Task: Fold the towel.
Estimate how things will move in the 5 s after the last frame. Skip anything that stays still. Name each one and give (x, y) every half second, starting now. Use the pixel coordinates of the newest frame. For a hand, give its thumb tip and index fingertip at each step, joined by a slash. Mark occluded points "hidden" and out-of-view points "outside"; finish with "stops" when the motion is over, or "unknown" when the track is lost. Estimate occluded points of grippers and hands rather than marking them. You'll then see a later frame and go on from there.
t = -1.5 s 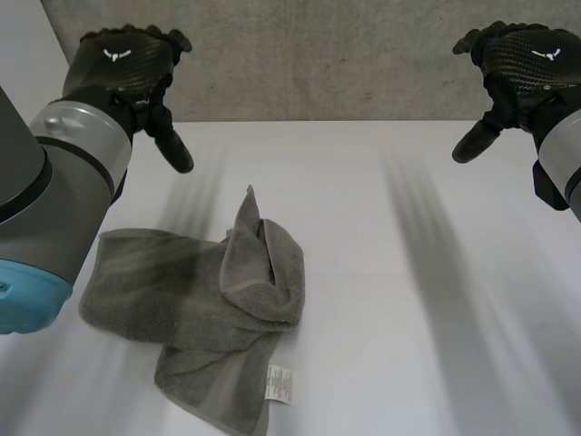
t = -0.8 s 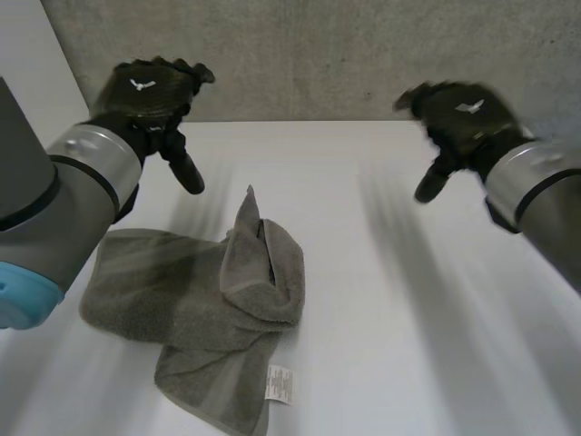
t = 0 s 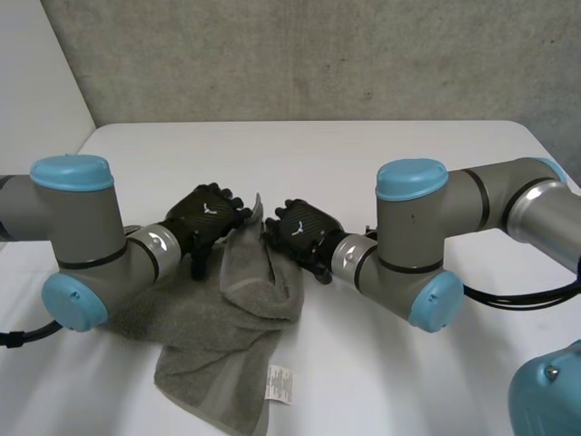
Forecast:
grey towel: (207, 305) (219, 306) (231, 307) (236, 291) (231, 250) (227, 256) (220, 259) (211, 259) (218, 82) (272, 245) (277, 245)
left robot hand: (198, 275)/(249, 215) (211, 273)/(263, 215) (224, 272)/(277, 214) (230, 220)/(273, 167) (223, 94)/(243, 50) (202, 150)/(223, 105) (174, 173)/(195, 125) (141, 173)/(162, 123) (89, 38)/(98, 14) (194, 302)/(214, 272) (191, 296)/(208, 269)
right robot hand: (324, 280)/(265, 238) (345, 277)/(298, 242) (365, 273)/(331, 246) (391, 223)/(365, 189) (425, 102)/(400, 41) (394, 211)/(366, 160) (338, 250)/(312, 209) (267, 242)/(246, 212) (374, 50)/(361, 23) (412, 300)/(363, 236) (406, 263)/(365, 209)

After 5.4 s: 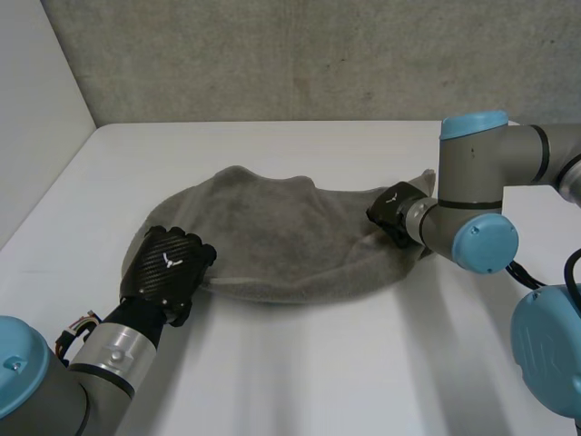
grey towel: (276, 237) (295, 247) (294, 249) (293, 250) (296, 245) (308, 237) (312, 233) (306, 230) (306, 199) (291, 70) (292, 221)
left robot hand: (190, 298)/(207, 270) (182, 293)/(197, 269) (185, 300)/(200, 274) (185, 301)/(201, 275) (182, 292)/(197, 266) (173, 268)/(183, 243) (148, 262)/(158, 234) (119, 182)/(129, 150) (135, 148)/(146, 124) (107, 73)/(112, 50) (161, 258)/(170, 236)
right robot hand: (393, 241)/(373, 222) (457, 298)/(414, 227) (438, 282)/(407, 238) (415, 283)/(393, 252) (412, 272)/(396, 252) (444, 256)/(433, 236) (470, 237)/(460, 218) (504, 205)/(482, 184) (475, 150)/(460, 130) (485, 90)/(471, 59) (432, 268)/(413, 241)

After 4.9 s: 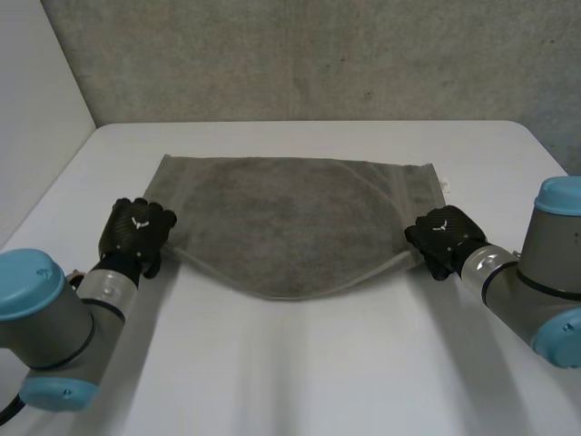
grey towel: (292, 221) (292, 224) (292, 224) (293, 220) (294, 220) (302, 254) (307, 254) (310, 247) (310, 249) (308, 248) (370, 255)
left robot hand: (161, 255)/(170, 233) (160, 268)/(170, 244) (159, 267)/(169, 243) (150, 270)/(160, 248) (125, 257)/(136, 235) (98, 275)/(117, 246) (129, 246)/(145, 220) (164, 218)/(176, 189) (151, 255)/(171, 178) (157, 270)/(174, 180) (155, 270)/(171, 179)
right robot hand: (427, 263)/(411, 243) (452, 289)/(419, 234) (442, 276)/(418, 235) (446, 256)/(429, 231) (465, 252)/(449, 231) (507, 279)/(486, 258) (484, 247)/(466, 228) (454, 221)/(437, 197) (467, 284)/(435, 227) (471, 281)/(451, 244) (558, 266)/(544, 235)

